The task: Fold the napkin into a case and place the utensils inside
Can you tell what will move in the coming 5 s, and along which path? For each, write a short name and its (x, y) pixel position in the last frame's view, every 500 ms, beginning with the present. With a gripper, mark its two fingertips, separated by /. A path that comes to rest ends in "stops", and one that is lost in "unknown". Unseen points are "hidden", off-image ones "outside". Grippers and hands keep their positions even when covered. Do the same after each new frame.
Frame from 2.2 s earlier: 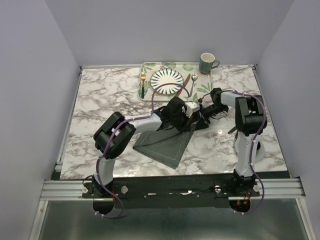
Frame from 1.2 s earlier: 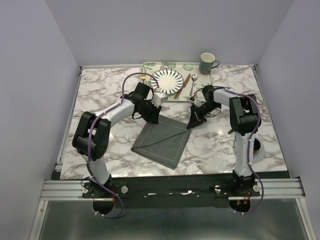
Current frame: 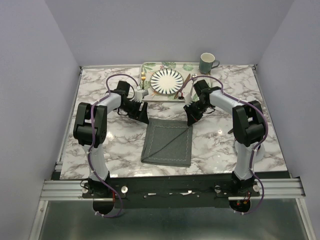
dark grey cloth napkin: (168, 143) (168, 143) (169, 143) (170, 143) (170, 143) (168, 115) (169, 123) (169, 141) (170, 144) (170, 142) (168, 136)
robot's left gripper: (142, 120)/(149, 122) (149, 119)/(153, 119) (150, 121)/(154, 121) (152, 123)/(154, 123) (152, 122)/(152, 122) (151, 87)/(151, 87) (151, 143)/(151, 143) (149, 159)/(148, 163) (146, 130)/(149, 134) (145, 126)/(150, 127) (147, 124)/(147, 124)
robot's right gripper: (189, 124)/(189, 124) (188, 124)/(188, 124) (188, 124)/(188, 124) (188, 124)/(188, 124) (189, 122)/(189, 122) (192, 90)/(192, 90) (192, 139)/(192, 139) (192, 162)/(191, 156) (188, 151)/(188, 142) (189, 157)/(189, 153) (189, 155)/(189, 151)

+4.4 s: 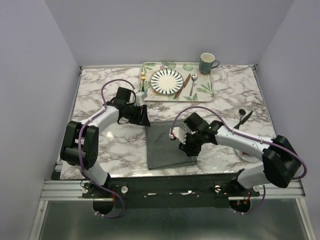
dark grey cloth napkin: (170, 144) (169, 138) (168, 133) (170, 132) (170, 132) (170, 132) (170, 132) (170, 132) (170, 132) (172, 133) (169, 131)
robot's left gripper: (145, 124)/(150, 125) (148, 126)/(149, 126) (140, 117)/(145, 119) (152, 123)/(156, 128) (163, 143)/(164, 151) (164, 146)/(166, 155) (164, 145)/(166, 153) (160, 142)/(163, 150) (160, 142)/(163, 150) (159, 142)/(162, 150) (153, 127)/(158, 131)
robot's right gripper: (188, 155)/(188, 150) (189, 156)/(189, 152) (189, 137)/(191, 130) (195, 130)/(200, 126) (196, 136)/(201, 137) (195, 136)/(200, 138) (196, 134)/(199, 135) (196, 136)/(199, 137) (198, 137)/(198, 137) (200, 144)/(200, 144) (198, 141)/(198, 141)

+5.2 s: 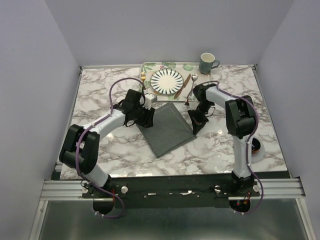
robot's left gripper: (148, 122)/(153, 125) (148, 121)/(152, 124) (134, 118)/(144, 117) (139, 125)/(146, 120) (140, 128)/(146, 122) (139, 129)/(145, 123) (144, 123)/(144, 123) (142, 127)/(143, 126) (141, 109)/(146, 110) (152, 130)/(153, 130) (147, 134)/(148, 135)
robot's right gripper: (195, 134)/(195, 134) (196, 123)/(196, 123) (200, 131)/(200, 131) (200, 128)/(203, 127) (196, 126)/(199, 125) (198, 131)/(200, 130) (198, 131)/(200, 129) (198, 130)/(200, 128) (196, 121)/(203, 117) (196, 130)/(202, 132) (194, 128)/(194, 128)

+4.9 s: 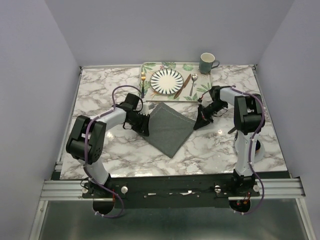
dark grey cloth napkin: (167, 129) (167, 129) (166, 130) (165, 130) (165, 130) (166, 132) (167, 135) (167, 136) stops
robot's left gripper: (148, 134)/(149, 135) (160, 129)/(164, 135) (175, 141)/(178, 147) (177, 152)/(177, 152) (178, 159)/(179, 161) (165, 127)/(167, 131) (152, 144)/(153, 145) (161, 152)/(163, 156) (144, 111)/(149, 115) (144, 119)/(148, 121) (144, 119)/(148, 121)
robot's right gripper: (194, 129)/(194, 129) (193, 125)/(198, 128) (192, 122)/(195, 125) (193, 123)/(193, 123) (195, 128)/(195, 128) (198, 120)/(202, 121) (186, 131)/(189, 131) (186, 125)/(189, 125) (189, 115)/(195, 114) (187, 119)/(192, 119) (187, 119)/(188, 120)

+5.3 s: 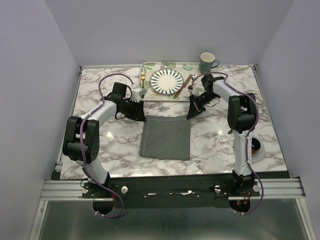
dark grey cloth napkin: (166, 137) (166, 138) (165, 140) (164, 142) (164, 142) (165, 143) (165, 143) (165, 143) (165, 143) stops
robot's left gripper: (142, 118)/(146, 120) (137, 116)/(141, 117) (134, 114)/(139, 114) (135, 105)/(140, 108) (152, 106)/(154, 110) (153, 114)/(154, 118) (154, 118)/(154, 118) (153, 117)/(153, 117) (150, 126)/(150, 126) (149, 140)/(149, 140) (151, 116)/(152, 122)
robot's right gripper: (187, 119)/(187, 119) (185, 121)/(185, 121) (182, 132)/(182, 132) (183, 139)/(183, 139) (183, 138)/(183, 138) (183, 137)/(183, 137) (183, 137)/(183, 137) (186, 131)/(186, 131) (187, 133)/(187, 133) (189, 140)/(189, 140) (189, 141)/(189, 141)

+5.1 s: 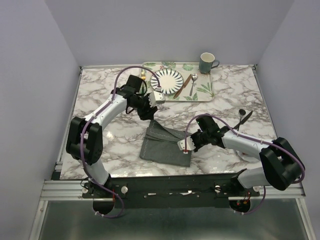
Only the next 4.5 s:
robot's left gripper: (152, 111)/(153, 118) (155, 113)/(155, 119) (154, 123)/(154, 123) (151, 136)/(151, 136) (152, 139)/(152, 143) (153, 139)/(153, 144) (152, 140)/(152, 143) (152, 139)/(152, 142) (152, 139)/(152, 139) (150, 135)/(150, 135)
robot's right gripper: (189, 141)/(189, 141) (189, 141)/(189, 141) (189, 140)/(189, 140) (190, 140)/(190, 140) (190, 142)/(190, 142) (190, 142)/(190, 142) (190, 142)/(190, 142) (191, 139)/(191, 139) (190, 135)/(190, 135) (189, 133)/(189, 133)

